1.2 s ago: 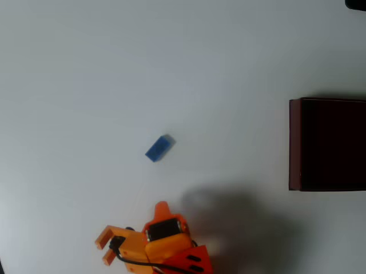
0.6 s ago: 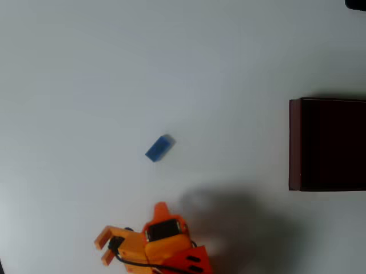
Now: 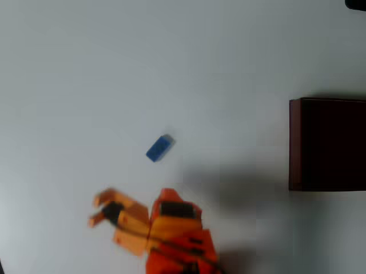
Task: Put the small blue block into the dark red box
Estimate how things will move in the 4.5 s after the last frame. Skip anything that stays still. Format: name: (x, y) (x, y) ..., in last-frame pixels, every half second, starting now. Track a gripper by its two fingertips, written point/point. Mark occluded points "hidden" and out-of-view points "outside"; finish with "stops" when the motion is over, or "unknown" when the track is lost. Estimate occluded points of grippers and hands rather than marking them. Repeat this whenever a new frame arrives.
gripper: (164, 201)/(165, 200) (166, 174)/(184, 168) (144, 182)/(170, 201) (139, 159)/(162, 181) (143, 152)/(165, 173) (140, 146)/(162, 166) (149, 132)/(154, 136) (220, 144)/(227, 147) (328, 146)/(335, 144) (317, 165)/(336, 158)

